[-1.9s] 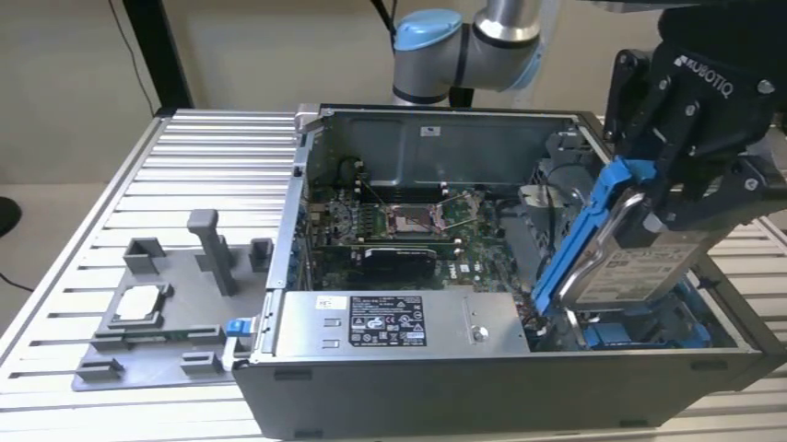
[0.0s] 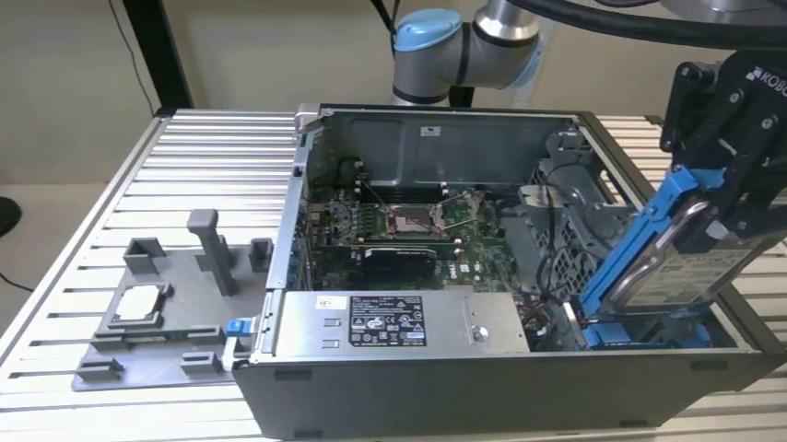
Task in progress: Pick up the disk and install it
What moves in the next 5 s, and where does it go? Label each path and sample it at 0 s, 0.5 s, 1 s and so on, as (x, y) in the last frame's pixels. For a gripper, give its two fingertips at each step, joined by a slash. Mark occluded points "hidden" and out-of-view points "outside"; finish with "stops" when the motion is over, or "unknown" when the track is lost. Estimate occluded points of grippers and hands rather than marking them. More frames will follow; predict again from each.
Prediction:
hard disk in blue caddy: (681, 247) (681, 248) (676, 248) (672, 248) (670, 249) (669, 248) (669, 248) (669, 248) (669, 249) (667, 253) (664, 258)
gripper: (681, 228)/(681, 228) (679, 228)/(679, 228) (675, 229)/(675, 229) (671, 232)/(671, 232) (670, 232)/(670, 232) (668, 232)/(668, 232) (668, 232)/(668, 232) (668, 232)/(668, 232) (667, 233)/(667, 233) (670, 237)/(670, 237) (666, 243)/(666, 243)

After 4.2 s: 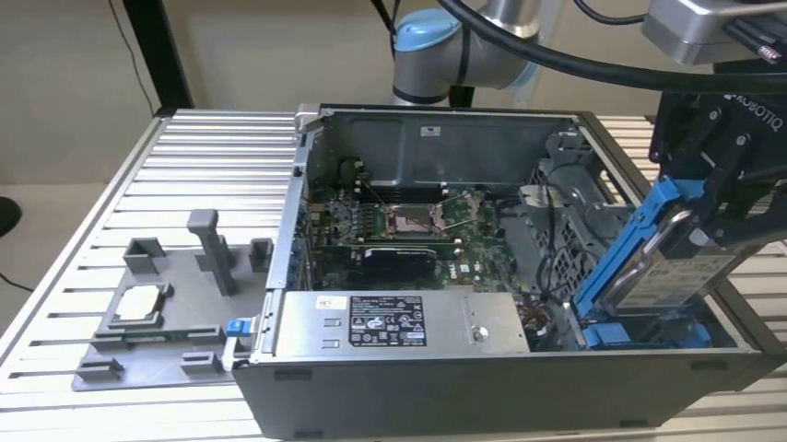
hard disk in blue caddy: (669, 250) (666, 255) (662, 261) (656, 270) (646, 287) (635, 303) (626, 316) stops
gripper: (668, 234)/(668, 234) (669, 239)/(669, 239) (663, 247)/(663, 247) (659, 253)/(659, 253) (647, 219)/(685, 277) (641, 203)/(696, 288) (647, 194)/(701, 279) stops

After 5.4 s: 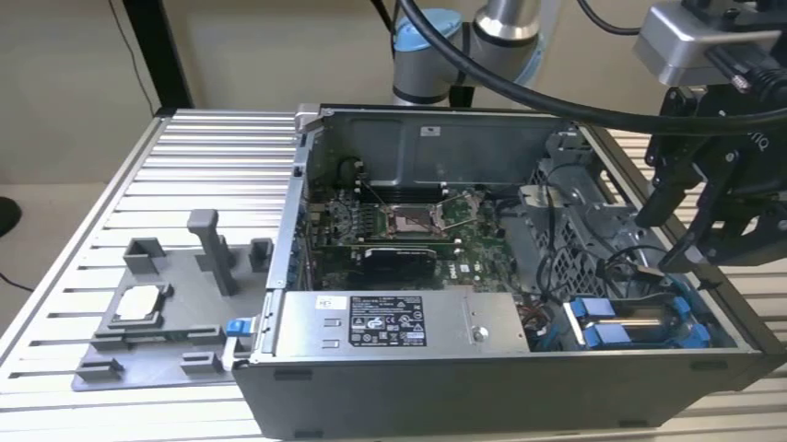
gripper: (646, 192)/(698, 278) (645, 193)/(688, 278) (646, 201)/(679, 286) (648, 210)/(670, 293) (650, 218)/(667, 299) (652, 223)/(668, 303) (646, 224)/(660, 300) (634, 220)/(645, 293) (632, 221)/(642, 292) (632, 251)/(636, 274) (631, 266)/(631, 266)

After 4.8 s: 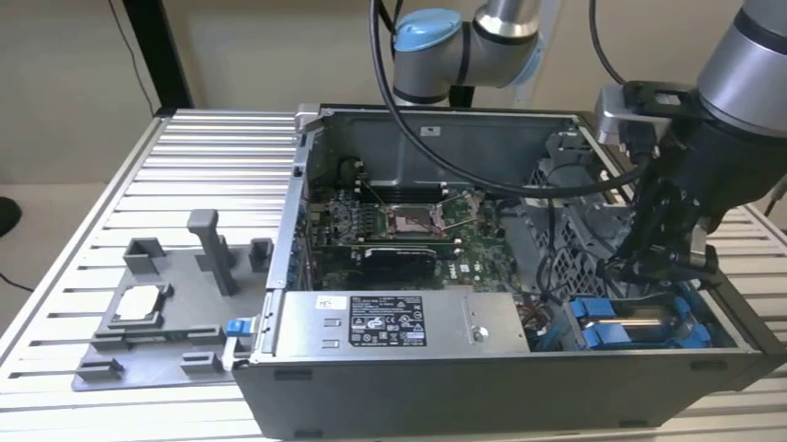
gripper: (632, 265)/(632, 265) (631, 266)/(631, 266) (632, 265)/(632, 265) (634, 274)/(634, 274) (636, 280)/(636, 280) (635, 282)/(635, 282) (635, 282)/(635, 282) (634, 282)/(634, 282) (635, 282)/(635, 282) (627, 241)/(657, 312) (629, 238)/(659, 309)

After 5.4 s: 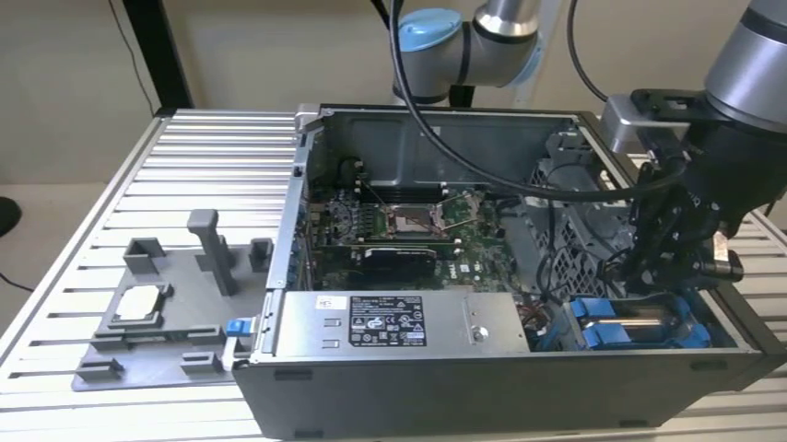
gripper: (629, 237)/(659, 309) (630, 236)/(659, 307) (627, 232)/(656, 302) (627, 228)/(656, 298) (628, 226)/(657, 295) (629, 224)/(658, 293) (636, 265)/(636, 265) (635, 267)/(635, 267) (645, 278)/(645, 278) (649, 285)/(649, 285) (649, 287)/(649, 287)

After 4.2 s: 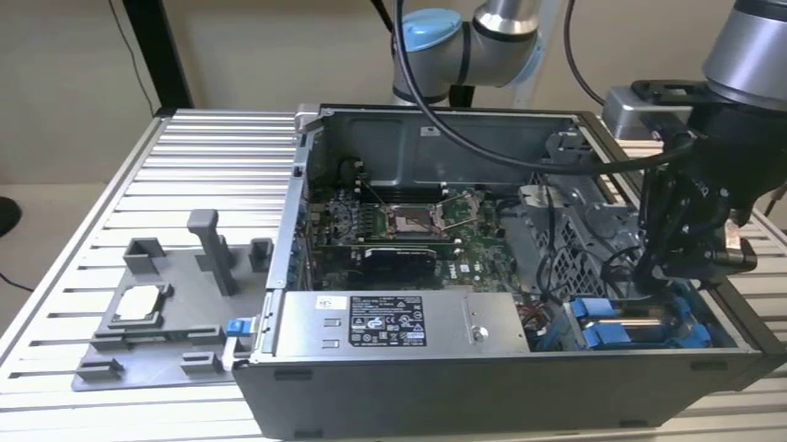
gripper: (649, 282)/(649, 282) (649, 286)/(649, 286) (649, 286)/(649, 286) (636, 246)/(676, 313) (631, 236)/(666, 304) (629, 230)/(660, 299) (630, 226)/(661, 295) (632, 223)/(663, 293) (632, 222)/(664, 291) (641, 263)/(641, 263) (641, 263)/(641, 263)

